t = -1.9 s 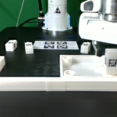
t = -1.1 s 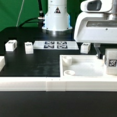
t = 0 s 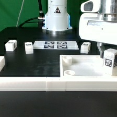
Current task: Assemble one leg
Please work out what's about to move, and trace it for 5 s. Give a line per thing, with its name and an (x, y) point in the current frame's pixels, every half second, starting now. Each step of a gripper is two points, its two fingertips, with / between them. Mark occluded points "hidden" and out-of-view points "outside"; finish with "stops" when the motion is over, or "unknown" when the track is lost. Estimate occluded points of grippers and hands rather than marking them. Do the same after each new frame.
gripper: (107, 59)/(116, 61) (108, 58)/(114, 61) (109, 58)/(114, 61) (102, 57)/outside (98, 59)/outside (98, 60)/outside (104, 60)/(116, 60) (106, 60)/(116, 61) (106, 59)/(115, 62) (108, 59)/(113, 62) (110, 59)/(113, 62)

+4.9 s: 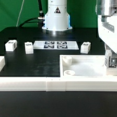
gripper: (110, 59)/(113, 62) (106, 57)/outside (102, 58)/outside (99, 59)/outside (101, 60)/outside (105, 60)/(116, 61) (106, 60)/(116, 62) (109, 59)/(114, 62) (111, 59)/(113, 62) (110, 58)/(115, 64) (103, 58)/outside

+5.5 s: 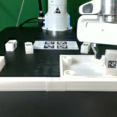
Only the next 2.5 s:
white table leg with tags: (111, 63) (111, 63) (110, 63) (106, 62) (101, 62) (97, 62)
white square tabletop: (86, 68) (86, 68) (85, 68) (83, 67) (81, 66) (79, 65)
gripper: (101, 59)/outside (99, 59)/outside (105, 60)/(116, 60) (100, 59)/(111, 61) (91, 58)/(101, 61) (87, 57)/(106, 62)

